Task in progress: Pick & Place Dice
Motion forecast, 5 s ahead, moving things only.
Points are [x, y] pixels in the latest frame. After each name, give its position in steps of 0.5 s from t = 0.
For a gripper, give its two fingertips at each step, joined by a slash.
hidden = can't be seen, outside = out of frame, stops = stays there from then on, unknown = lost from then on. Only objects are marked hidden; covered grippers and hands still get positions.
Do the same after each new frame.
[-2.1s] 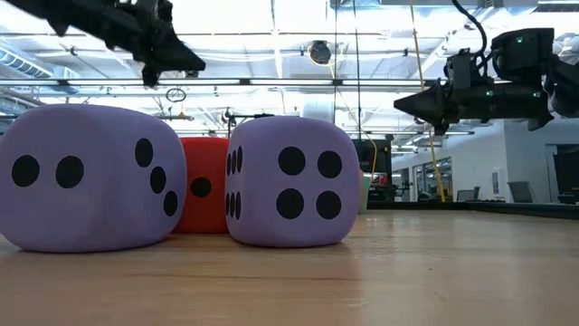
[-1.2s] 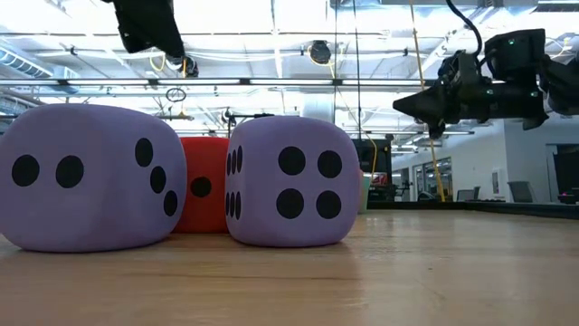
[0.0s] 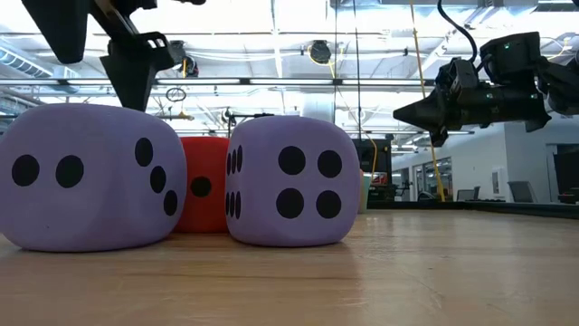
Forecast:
purple foam die: [90, 177] [91, 174] [84, 177] [93, 172] [102, 173] [108, 178] [107, 178] [107, 178] [107, 177] [113, 171] [103, 164]
robot's left gripper: [136, 118]/[79, 66] [137, 142]/[72, 100] [139, 161]/[71, 125] [143, 184]/[72, 158] [180, 105]/[132, 47] [179, 66]/outside [144, 116]/[74, 82] [138, 131]/[70, 108] [138, 120]/[97, 87] [142, 135]/[106, 105] [130, 149]/[85, 124]
robot's right gripper: [392, 113]/[392, 113] [392, 119]/[392, 119] [392, 119]/[392, 119] [392, 120]/[392, 120] [393, 123]/[393, 123] [393, 124]/[393, 124] stops

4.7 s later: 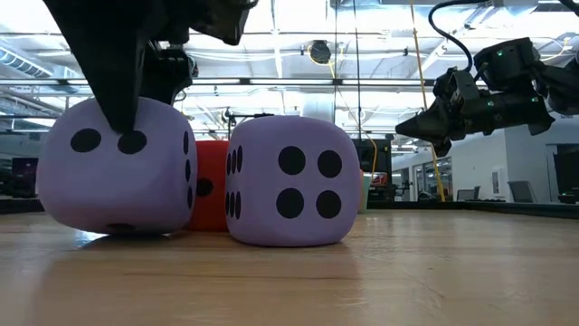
purple foam die: [117, 167] [94, 163] [84, 176] [83, 175] [81, 174] [81, 173] [88, 175] [75, 174] [75, 174] [71, 172] [70, 170]
robot's left gripper: [138, 149]/[103, 132] [143, 130]/[102, 96] [154, 111]/[105, 67] [147, 111]/[68, 67] [129, 144]/[25, 105] [161, 139]/[76, 102] [148, 129]/[92, 87] [124, 128]/[88, 75] [114, 126]/[82, 83] [109, 135]/[73, 100] [127, 152]/[86, 124]

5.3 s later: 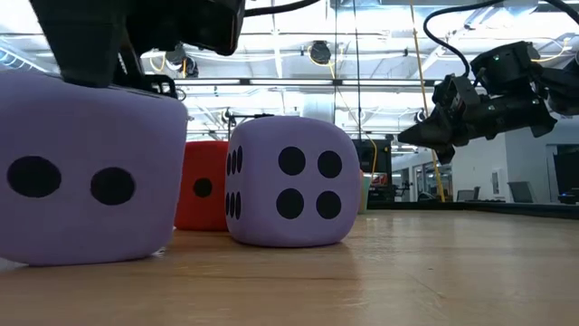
purple foam die: [75, 168] [76, 168] [132, 116] [235, 53] [267, 73] hidden hidden hidden hidden hidden hidden
robot's left gripper: [114, 209]/[69, 173] [116, 193]/[66, 160] [183, 75]/[156, 22] [246, 41]/[250, 26] [262, 90]/[269, 86] [265, 135]/[266, 138] [263, 151]/[258, 156] [280, 127]/[278, 134] [282, 135]/[282, 135] [246, 104]/[246, 104] [237, 112]/[237, 112]
robot's right gripper: [395, 136]/[395, 136] [395, 137]/[395, 137] [395, 137]/[395, 137] [395, 137]/[395, 137] [395, 139]/[395, 139] [397, 144]/[397, 144] [397, 146]/[397, 146] [397, 144]/[397, 144] [396, 141]/[396, 141] [395, 140]/[395, 140] [385, 112]/[385, 112]

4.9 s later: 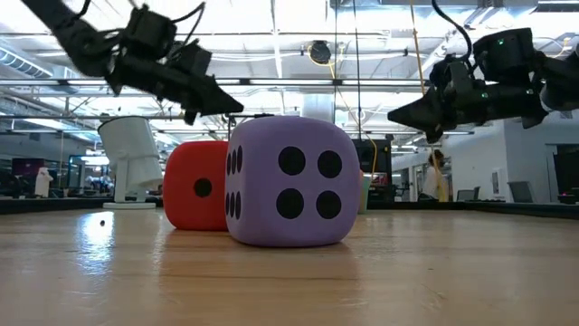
red foam die: [209, 186] [209, 186] [209, 186] [209, 186] [209, 186] [209, 186] [209, 186] [204, 181] [208, 179] [217, 178] [237, 138]
robot's left gripper: [242, 107]/[242, 107] [233, 106]/[233, 106] [195, 78]/[195, 78] [194, 75]/[194, 75] [194, 84]/[194, 83] [194, 89]/[194, 88] [192, 97]/[192, 95] stops
robot's right gripper: [386, 114]/[386, 114] [372, 87]/[372, 87] [365, 95]/[365, 95] [321, 94]/[323, 98] [240, 93]/[255, 116] [202, 81]/[220, 111] [201, 97]/[226, 119] [192, 159]/[222, 171] [197, 164]/[219, 174] [196, 153]/[207, 158] [215, 141]/[223, 145]

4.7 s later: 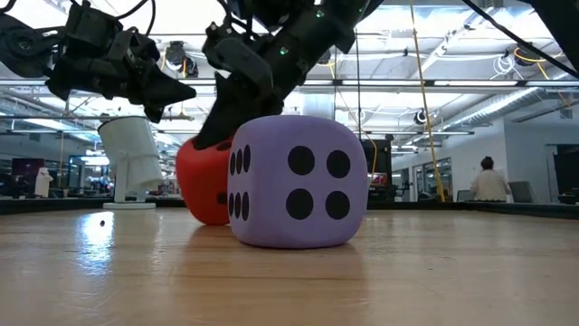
red foam die: [222, 178] [247, 111] [276, 86] [287, 104] hidden hidden hidden hidden hidden hidden hidden
robot's left gripper: [195, 93]/[195, 91] [194, 99]/[193, 97] [195, 95]/[194, 93] [193, 103]/[193, 101] [198, 95]/[197, 93] [202, 74]/[202, 73] [204, 77]/[203, 76] [204, 77]/[203, 76] [202, 127]/[202, 127] [223, 165]/[223, 165] [231, 171]/[231, 171]
robot's right gripper: [201, 150]/[211, 154] [230, 101]/[237, 106] [275, 42]/[281, 47] [277, 111]/[284, 111] [271, 149]/[277, 146] [273, 160]/[277, 154] [265, 153]/[270, 150] [265, 134]/[271, 132] [286, 139]/[286, 140] [300, 163]/[300, 163] [288, 181]/[288, 181]

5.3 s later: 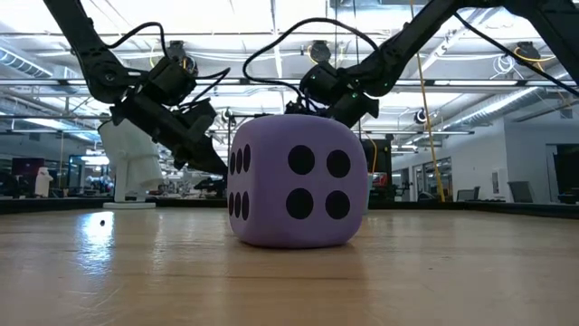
light green container: [325, 194] [325, 194] [325, 194] [328, 194] [328, 194] [328, 194] [328, 194] hidden hidden [271, 195] [271, 195]
robot's left gripper: [229, 172]/[230, 172] [225, 175]/[225, 175] [235, 178]/[235, 178] [241, 191]/[241, 191] [239, 193]/[239, 193] [233, 192]/[234, 192] [231, 183]/[231, 183] [232, 184]/[232, 184] [222, 161]/[222, 161] [212, 129]/[212, 128] [208, 131]/[208, 130]
robot's right gripper: [278, 174]/[278, 174] [286, 162]/[286, 162] [285, 171]/[285, 171] [277, 179]/[277, 179] [285, 150]/[285, 150] [346, 164]/[346, 164] [363, 195]/[363, 195] [358, 200]/[358, 200] [357, 164]/[357, 164] [346, 111]/[347, 114] [319, 87]/[297, 99]

